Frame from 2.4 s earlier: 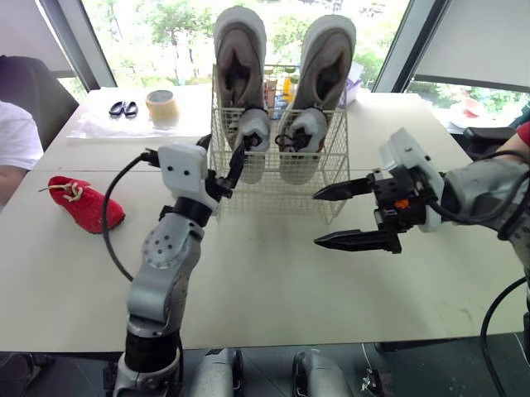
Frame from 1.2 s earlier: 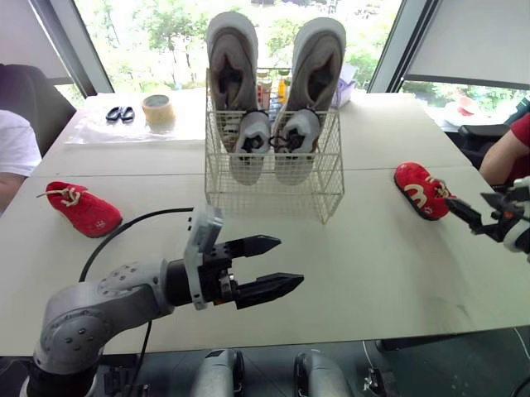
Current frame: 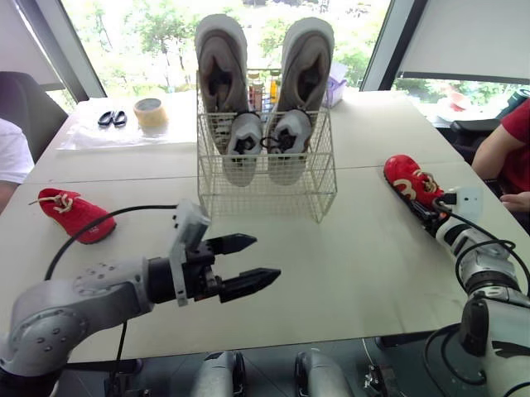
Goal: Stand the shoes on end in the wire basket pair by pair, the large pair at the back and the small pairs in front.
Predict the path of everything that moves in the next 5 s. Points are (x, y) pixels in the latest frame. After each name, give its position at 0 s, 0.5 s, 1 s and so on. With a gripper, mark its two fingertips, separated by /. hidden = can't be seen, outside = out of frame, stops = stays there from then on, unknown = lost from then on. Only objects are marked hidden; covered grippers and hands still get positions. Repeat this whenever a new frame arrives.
small red shoe: (414, 183) (480, 4) (296, 12) (266, 33) (236, 28) (224, 21) (241, 28) (285, 65) (323, 106) (312, 141) (303, 169)
left gripper: (257, 239)/(282, 270) (149, 31)/(156, 30) (186, 0)/(200, 0) (213, 37)/(229, 4) (195, 25)/(204, 8) (191, 13)/(197, 5) (213, 20)/(221, 13) (213, 87)/(231, 88) (209, 155)/(235, 164) (208, 169)/(232, 176) (203, 180)/(226, 185)
right gripper: (434, 190)/(409, 201) (451, 0)/(421, 0) (319, 0)/(291, 48) (319, 13)/(291, 73) (329, 4)/(306, 48) (338, 0)/(325, 9) (326, 0)/(313, 10) (337, 26)/(325, 43) (347, 59)/(335, 85) (323, 95)/(314, 129) (310, 114)/(302, 155)

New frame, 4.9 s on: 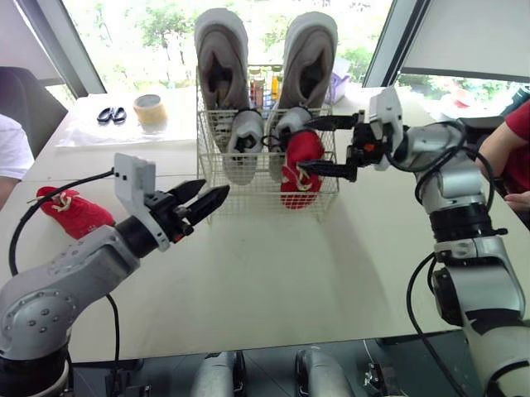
small red shoe: (75, 215) (75, 215) (73, 215) (82, 205) (127, 156) (172, 106) (211, 76) (225, 127) (234, 160) (238, 170) (236, 170)
left gripper: (206, 180)/(230, 185) (161, 170)/(180, 176) (31, 139)/(39, 146) (28, 166)/(36, 182) (83, 113)/(94, 149) (139, 59)/(152, 116) (188, 31)/(204, 101) (206, 100)/(228, 158) (207, 146)/(237, 173) (205, 182)/(235, 192) (154, 216)/(178, 230)
right gripper: (303, 124)/(296, 165) (324, 92)/(319, 138) (293, 140)/(314, 196) (283, 184)/(307, 238) (296, 165)/(316, 215) (310, 146)/(324, 191) (322, 131)/(331, 173) (326, 135)/(332, 176) (324, 135)/(329, 177) (317, 147)/(326, 191) (322, 199)/(331, 238)

